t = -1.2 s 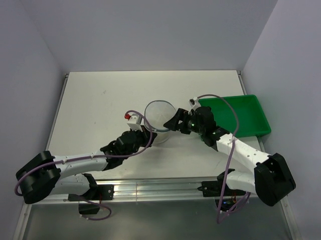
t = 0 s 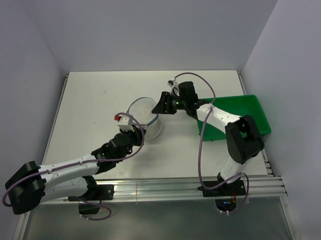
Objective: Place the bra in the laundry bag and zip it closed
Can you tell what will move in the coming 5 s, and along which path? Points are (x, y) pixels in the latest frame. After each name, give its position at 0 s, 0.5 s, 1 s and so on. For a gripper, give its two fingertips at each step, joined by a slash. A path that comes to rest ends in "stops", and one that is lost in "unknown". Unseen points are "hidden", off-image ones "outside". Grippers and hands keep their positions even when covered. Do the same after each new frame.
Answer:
robot's left gripper: (145, 130)/(145, 130) (157, 129)/(157, 129) (151, 130)/(151, 130) (137, 128)/(137, 128) (151, 129)/(151, 129) (150, 129)/(150, 129) (136, 128)/(136, 128) (147, 128)/(147, 128) (144, 129)/(144, 129) (137, 129)/(137, 129) (146, 128)/(146, 128)
robot's right gripper: (152, 111)/(158, 112) (160, 123)/(165, 124) (160, 121)/(160, 121) (157, 107)/(162, 108) (155, 124)/(162, 126) (156, 121)/(156, 121) (161, 109)/(166, 112) (152, 122)/(157, 124) (156, 120)/(156, 120) (159, 111)/(165, 114) (151, 124)/(157, 126)

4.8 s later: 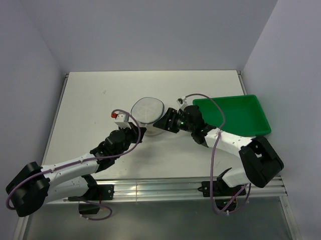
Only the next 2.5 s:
white mesh laundry bag: (148, 116) (147, 116) (151, 112) (150, 110) (152, 111) (155, 112)
robot's left gripper: (145, 128)/(145, 128) (146, 128)/(146, 128) (134, 126)/(134, 126) (127, 118)/(131, 117) (115, 109)/(129, 106) (106, 113)/(122, 111)
robot's right gripper: (154, 124)/(161, 126) (150, 120)/(154, 122) (155, 118)/(155, 118) (155, 117)/(155, 117) (151, 109)/(160, 114) (171, 106)/(183, 108)

